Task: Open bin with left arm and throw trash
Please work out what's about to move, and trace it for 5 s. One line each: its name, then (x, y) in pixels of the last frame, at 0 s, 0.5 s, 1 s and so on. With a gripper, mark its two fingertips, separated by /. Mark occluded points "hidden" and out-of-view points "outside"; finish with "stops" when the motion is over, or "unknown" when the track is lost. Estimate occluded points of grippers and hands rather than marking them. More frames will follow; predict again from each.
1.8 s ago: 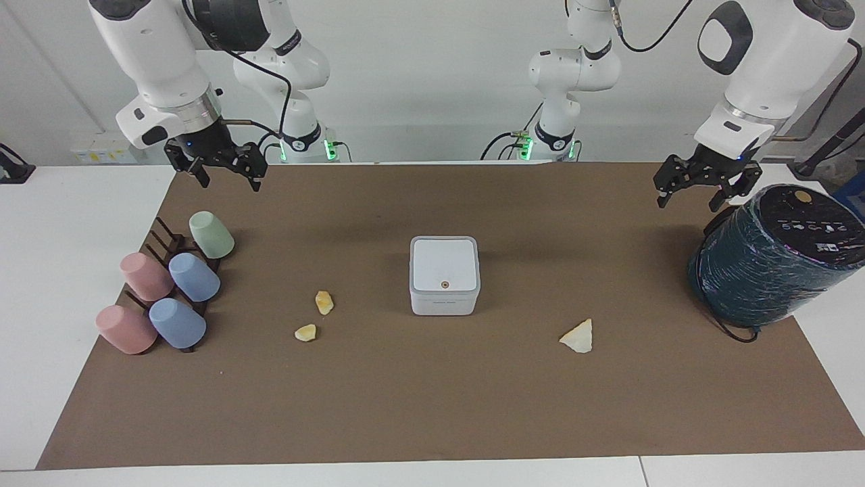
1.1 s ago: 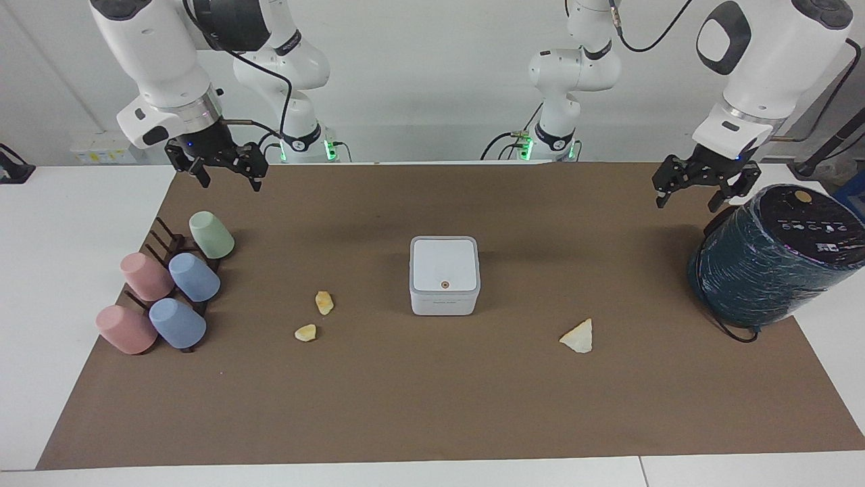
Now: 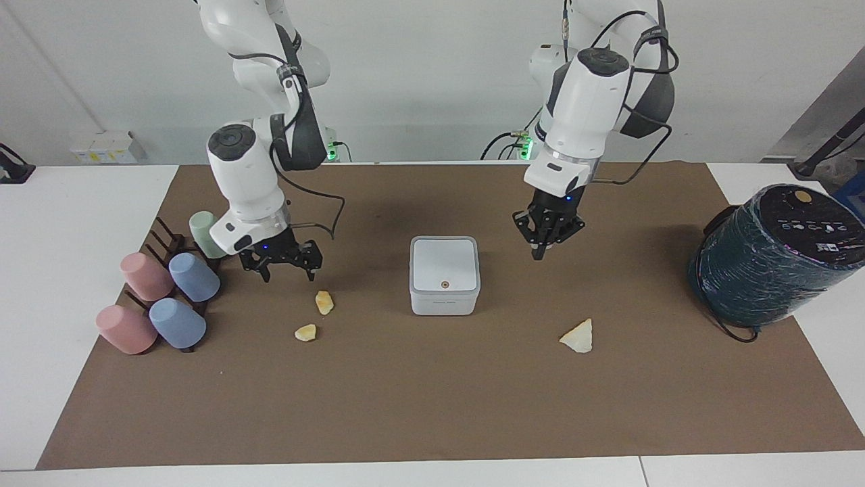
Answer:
small yellow scrap: (324, 302) (324, 302) (324, 302) (323, 304) (317, 304) (326, 280) (392, 267) (436, 260) (447, 270) (454, 271) (456, 271)
robot's left gripper: (536, 258)/(537, 258) (484, 270)/(484, 270) (459, 277)/(460, 277) (453, 284)/(453, 284) (470, 279)/(471, 279) (559, 286)/(559, 285) (590, 308)/(608, 310) (575, 320)/(615, 328) (560, 328)/(598, 337) (568, 333)/(583, 337) (573, 334)/(582, 336)
robot's right gripper: (269, 280)/(310, 279) (286, 297)/(325, 295) (308, 296)/(335, 294) (322, 298)/(323, 298) (315, 301)/(317, 301) (309, 269)/(310, 269) (397, 258)/(399, 258) (441, 253)/(442, 253) (445, 247)/(449, 247) (423, 249)/(455, 248) (359, 278)/(397, 279)

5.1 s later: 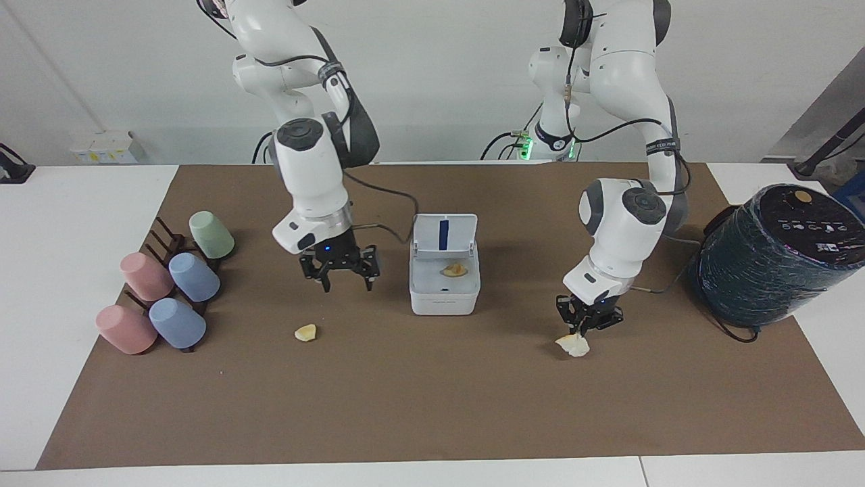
small yellow scrap: (305, 333) (305, 333) (305, 333) (305, 333) (309, 326) (322, 318) (389, 283) (443, 266) (451, 271) stops
cream triangular scrap: (573, 344) (530, 318) (452, 280) (454, 266) (459, 285) stops
robot's left gripper: (573, 334)/(580, 335) (532, 308)/(540, 309) (444, 268)/(450, 269) (453, 257)/(462, 258) (444, 252)/(481, 258) (525, 241)/(568, 240) (676, 226)/(719, 221) (684, 220)/(729, 215) (680, 228)/(727, 229) stops
robot's right gripper: (331, 289)/(370, 288) (292, 316)/(330, 308) (290, 330)/(317, 323) (301, 344)/(316, 339) (308, 332)/(311, 331) (321, 324)/(323, 324) (387, 289)/(389, 289) (435, 271)/(448, 270) (415, 269)/(457, 266) (328, 250)/(372, 255) (233, 222)/(281, 226)

